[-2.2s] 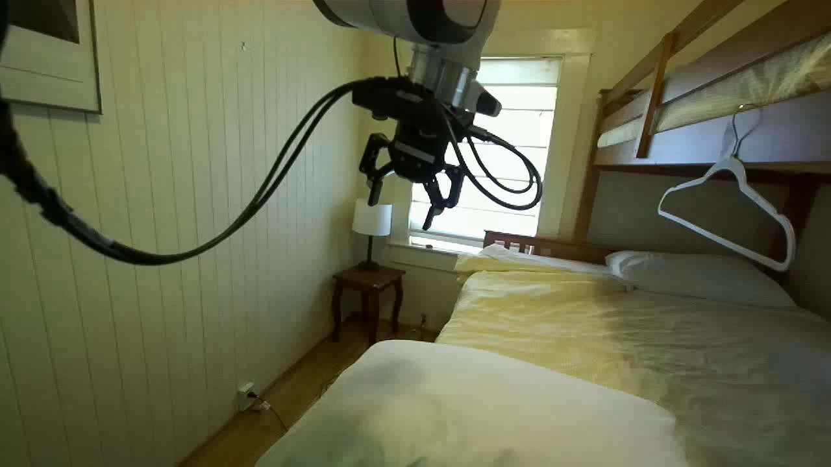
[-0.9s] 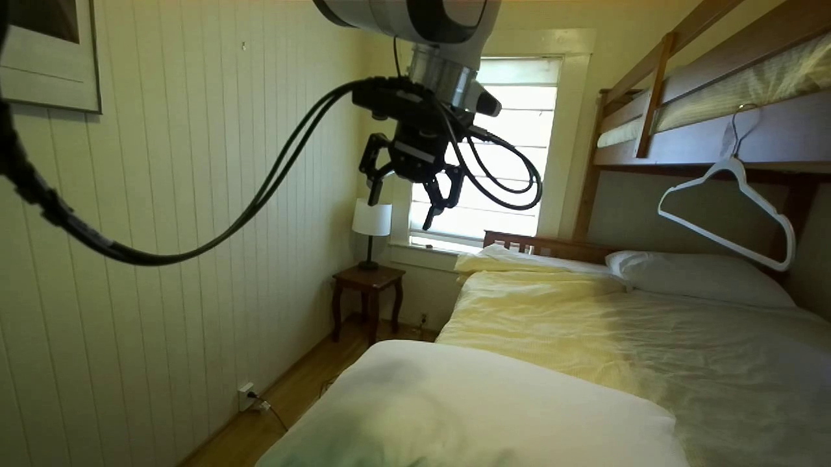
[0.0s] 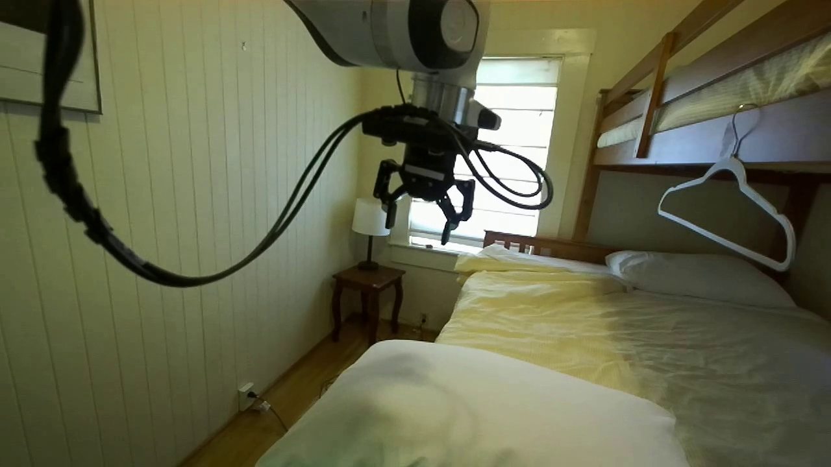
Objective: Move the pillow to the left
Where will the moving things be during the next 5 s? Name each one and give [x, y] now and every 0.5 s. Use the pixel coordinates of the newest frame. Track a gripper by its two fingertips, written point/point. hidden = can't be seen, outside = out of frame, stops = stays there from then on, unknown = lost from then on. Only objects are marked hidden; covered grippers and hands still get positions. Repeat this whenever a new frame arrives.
gripper: [445, 244]/[395, 229] [493, 282]/[441, 273] [497, 289]/[444, 280] [512, 334]/[459, 321] [551, 378]/[495, 364] [552, 389]/[499, 373] [544, 423]/[495, 404] [542, 430]/[511, 417] [528, 384]/[525, 382] [521, 372]/[507, 362] [543, 392]/[511, 362]

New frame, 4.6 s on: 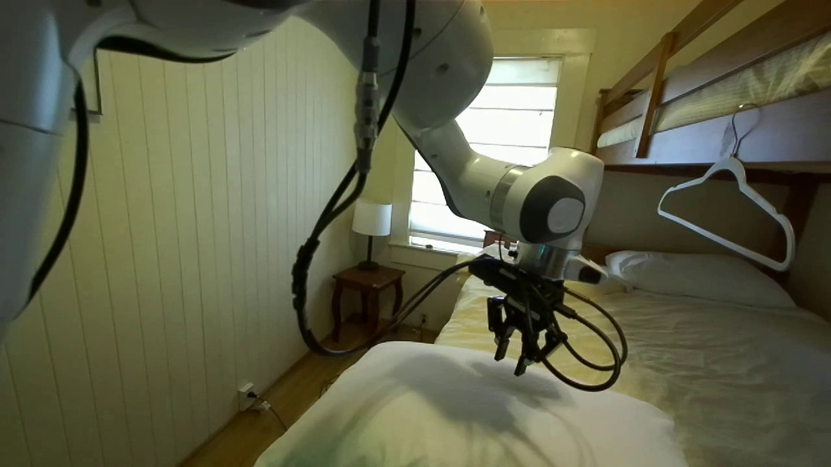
gripper: [521, 374]/[502, 361] [550, 397]/[515, 362] outside/[516, 411] outside/[506, 437] outside/[527, 440] outside outside outside/[507, 446] outside/[502, 431] outside/[504, 433] [518, 455]/[515, 447]

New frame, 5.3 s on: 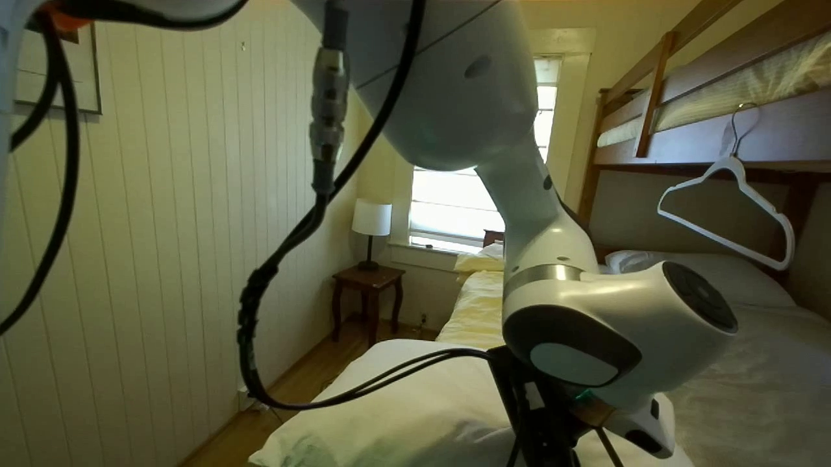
white pillow: [474, 416] [497, 409] [556, 355] [560, 334] [564, 312] [564, 297] [556, 297] [548, 313] [557, 391] [558, 404] [558, 405]
gripper: [520, 446]/[518, 441] [542, 378]/[540, 373] [549, 283]/[546, 280] [558, 256]/[555, 253] [553, 271]/[551, 268] [553, 208]/[551, 205] [548, 227]/[546, 224] [545, 246]/[544, 243] [552, 162]/[551, 159] [568, 149]/[560, 134] [572, 211]/[551, 183]

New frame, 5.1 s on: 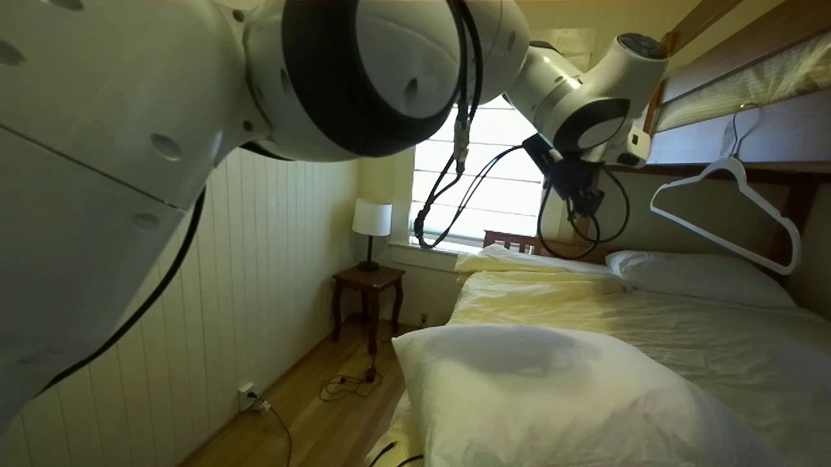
gripper: [572, 219]/[549, 191] [609, 284]/[578, 256] [596, 291]/[562, 266] [513, 277]/[481, 261] [511, 279]/[477, 265] [449, 296]/[415, 286] [413, 306]/[378, 305] [415, 308]/[380, 313] [399, 316]/[365, 325] [402, 322]/[373, 340] [416, 322]/[391, 344]

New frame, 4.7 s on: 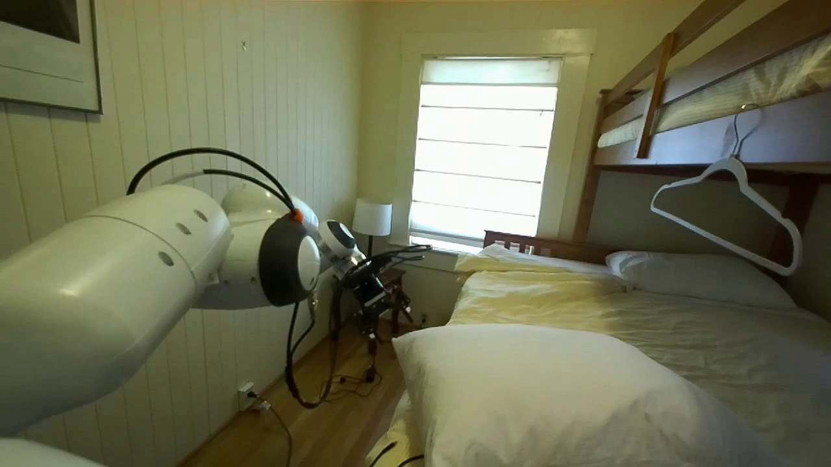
white pillow: [558, 405] [558, 405] [558, 405] [558, 405] [558, 405] [560, 405] [563, 397] [566, 388] [570, 379] [569, 381] [575, 374]
gripper: [411, 321]/[385, 342] [419, 320]/[394, 343] [416, 328]/[395, 355] [416, 328]/[397, 355] [428, 336]/[409, 363] [429, 344]/[417, 359] [424, 352]/[421, 355] [434, 331]/[431, 334] [469, 275]/[466, 277] [470, 276]/[467, 278] [486, 265]/[483, 267]

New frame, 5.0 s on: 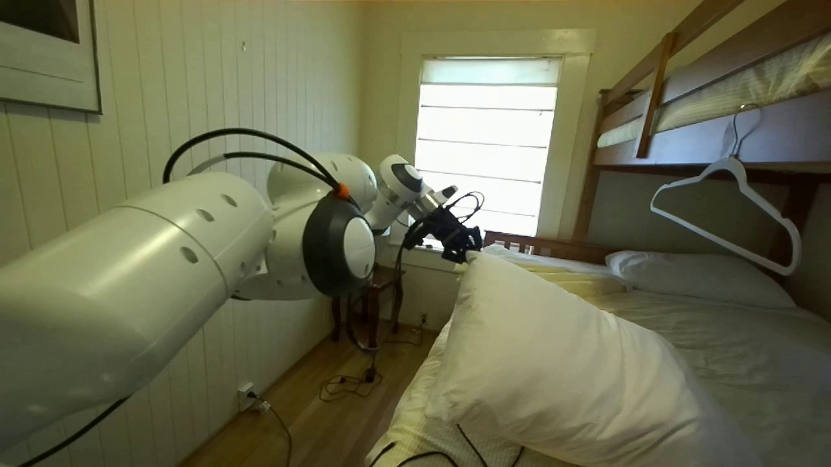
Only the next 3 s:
white pillow: [575, 374] [577, 373] [578, 373] [584, 368] [589, 363] [588, 373] [573, 390]
gripper: [486, 265]/[483, 267] [496, 256]/[494, 258] [494, 262]/[492, 264] [506, 255]/[504, 256] [523, 237]/[523, 238] [515, 227]/[517, 228] [501, 198]/[516, 201]

